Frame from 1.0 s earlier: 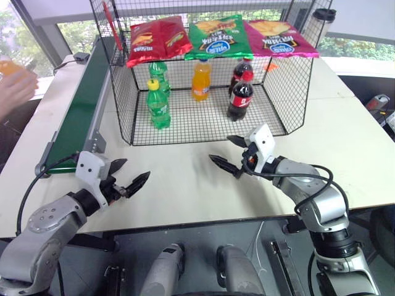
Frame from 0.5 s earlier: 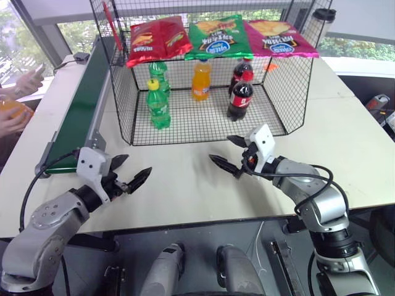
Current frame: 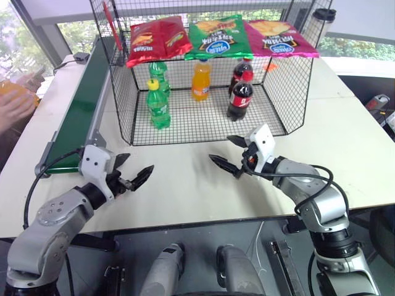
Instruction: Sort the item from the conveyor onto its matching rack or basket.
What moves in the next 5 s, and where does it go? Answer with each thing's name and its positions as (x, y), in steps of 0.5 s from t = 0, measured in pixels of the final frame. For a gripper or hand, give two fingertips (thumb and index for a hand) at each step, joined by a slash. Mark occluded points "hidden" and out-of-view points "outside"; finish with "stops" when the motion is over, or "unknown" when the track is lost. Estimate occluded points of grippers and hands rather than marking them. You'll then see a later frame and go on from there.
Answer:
orange soda bottle with blue cap: (14, 96) (13, 92) (76, 48) (87, 50) (79, 65) (70, 84) (58, 107) (64, 113) (82, 110) (99, 107) (180, 144)
left gripper: (131, 154)/(154, 165) (130, 155)/(154, 165) (75, 147)/(102, 153) (39, 149)/(69, 150) (34, 149)/(64, 148) (43, 153)/(72, 152) (40, 148)/(70, 146) (53, 139)/(81, 140) (81, 129)/(104, 135) (109, 118)/(128, 131) (183, 147)/(193, 164)
right gripper: (209, 155)/(226, 137) (209, 156)/(226, 138) (205, 160)/(220, 138) (198, 167)/(209, 139) (195, 169)/(205, 140) (195, 170)/(206, 141) (196, 172)/(206, 143) (195, 171)/(206, 142) (195, 169)/(205, 140) (194, 168)/(204, 138) (192, 163)/(203, 133)
human hand on the left: (17, 91)/(28, 96) (19, 87)/(30, 91) (72, 44)/(84, 43) outside outside outside outside outside outside outside outside

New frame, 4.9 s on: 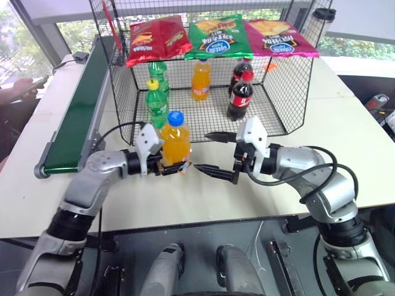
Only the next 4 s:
orange soda bottle with blue cap: (176, 143) (195, 147) (197, 147) (199, 147) (203, 139) (205, 123) (205, 109) (207, 105) (210, 106)
left gripper: (180, 146)/(191, 163) (196, 151)/(204, 169) (198, 151)/(209, 168) (202, 147)/(213, 170) (178, 146)/(191, 168) (163, 140)/(180, 159) (162, 132)/(183, 147) (163, 129)/(186, 143) (165, 129)/(188, 143)
right gripper: (193, 165)/(204, 135) (188, 158)/(199, 127) (187, 150)/(197, 129) (188, 151)/(198, 130) (193, 141)/(204, 124) (194, 122)/(208, 109) (195, 107)/(211, 97) (194, 97)/(217, 86) (193, 91)/(222, 79)

